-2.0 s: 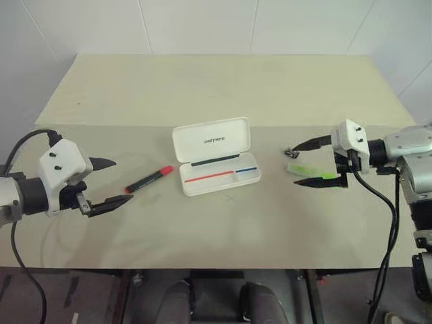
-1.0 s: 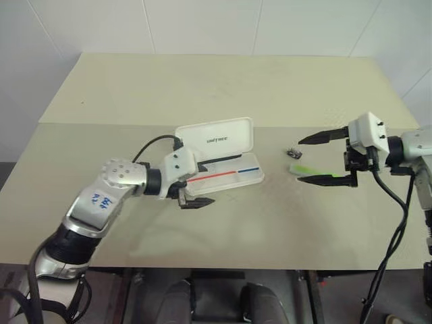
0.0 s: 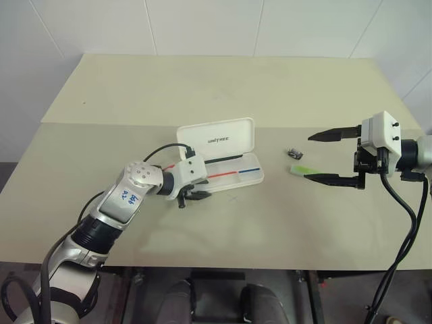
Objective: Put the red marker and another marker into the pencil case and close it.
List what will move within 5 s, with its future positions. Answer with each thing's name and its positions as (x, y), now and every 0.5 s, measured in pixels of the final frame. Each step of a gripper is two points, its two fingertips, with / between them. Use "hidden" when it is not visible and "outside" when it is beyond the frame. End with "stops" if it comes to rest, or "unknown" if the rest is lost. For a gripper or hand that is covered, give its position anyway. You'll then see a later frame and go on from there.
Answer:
white pencil case: (220, 157) (225, 169) (231, 181) stops
red and black marker: (153, 179) (155, 178) (157, 177) (158, 177) (156, 177) (158, 177) (153, 178) (155, 172) (159, 133) (227, 185) (231, 193)
left gripper: (209, 182)/(212, 194) (211, 199)/(212, 207) (214, 214)/(214, 223) (213, 212)/(214, 232) (204, 199)/(210, 235) (134, 148)/(151, 174) (152, 160)/(163, 185) (163, 167)/(166, 173) (171, 126)/(171, 137) (233, 183)/(233, 189) (237, 191)/(237, 197)
right gripper: (308, 139)/(303, 176) (308, 139)/(304, 176) (308, 139)/(304, 176) (306, 139)/(302, 176) (297, 136)/(296, 173) (289, 133)/(291, 173) (281, 142)/(283, 185) (280, 143)/(282, 187) (280, 141)/(282, 184) (283, 142)/(283, 185) (286, 144)/(286, 188)

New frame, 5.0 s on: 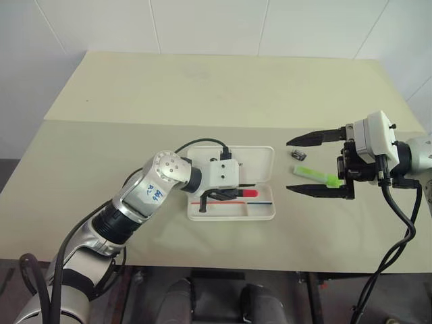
white pencil case: (231, 183) (231, 183) (231, 183) (228, 183) (226, 183) (224, 183) stops
red and black marker: (231, 193) (229, 195) (229, 189) (226, 189) (225, 189) (222, 189) stops
green highlighter: (318, 176) (318, 176) (318, 176) (315, 175) (313, 177) (309, 117) (244, 178) (216, 202) (209, 204) (204, 202) (203, 202)
small dark pencil sharpener: (298, 155) (298, 155) (298, 155) (294, 154) (293, 153) (291, 153) (290, 153) stops
left gripper: (238, 191)/(237, 198) (240, 186)/(239, 200) (243, 165)/(245, 194) (222, 157)/(227, 190) (212, 158)/(217, 192) (188, 155)/(196, 187) (171, 159)/(179, 188) (169, 176)/(176, 206) (173, 182)/(180, 212) (173, 181)/(180, 211) (174, 179)/(182, 208)
right gripper: (286, 144)/(286, 188) (288, 148)/(288, 191) (297, 146)/(294, 186) (320, 159)/(313, 183) (312, 168)/(307, 181) (310, 108)/(303, 126) (240, 168)/(240, 186) (211, 194)/(213, 209) (200, 198)/(203, 212) (195, 192)/(206, 222) (197, 192)/(209, 223)

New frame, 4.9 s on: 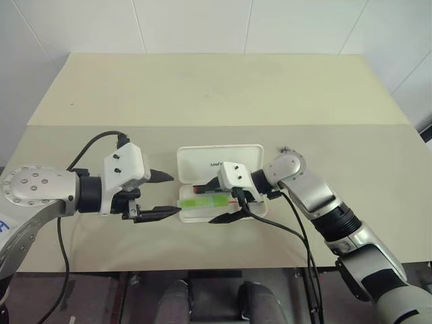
green highlighter: (203, 202) (204, 202) (204, 202) (204, 202) (207, 206) (211, 211) stops
small dark pencil sharpener: (288, 152) (288, 152) (288, 152) (288, 152) (288, 152) (288, 152) (285, 151) (285, 151) (282, 151) (276, 155) (264, 178)
left gripper: (174, 179)/(182, 209) (174, 178)/(182, 207) (173, 177)/(180, 207) (171, 177)/(179, 206) (171, 177)/(179, 206) (171, 177)/(178, 206) (185, 173)/(192, 203) (194, 168)/(202, 198) (215, 139)/(227, 168) (228, 141)/(239, 168) (212, 160)/(219, 190)
right gripper: (196, 191)/(209, 222) (200, 197)/(210, 228) (198, 196)/(207, 227) (196, 195)/(205, 226) (206, 197)/(214, 227) (215, 196)/(223, 227) (258, 151)/(253, 175) (290, 138)/(275, 155) (287, 144)/(274, 158) (276, 152)/(271, 158) (263, 174)/(260, 182)

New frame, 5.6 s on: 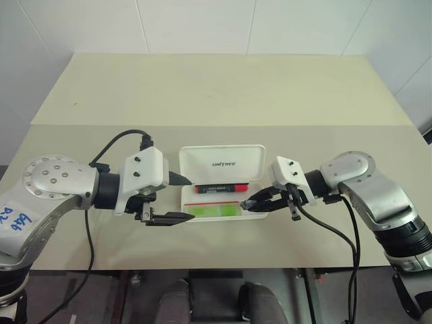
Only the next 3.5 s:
white pencil case: (223, 183) (222, 183) (223, 183) (225, 183) (224, 183) (224, 187) (225, 193) (226, 200)
left gripper: (192, 183)/(195, 216) (194, 182)/(197, 214) (192, 173)/(197, 207) (143, 103)/(157, 127) (171, 134)/(174, 140) (186, 155)/(188, 159) (194, 175)/(195, 179) (202, 195)/(203, 199)
right gripper: (247, 200)/(247, 210) (250, 201)/(250, 211) (248, 185)/(254, 217) (292, 144)/(295, 181) (288, 141)/(287, 181) (288, 139)/(285, 179) (289, 137)/(286, 177) (291, 135)/(287, 174)

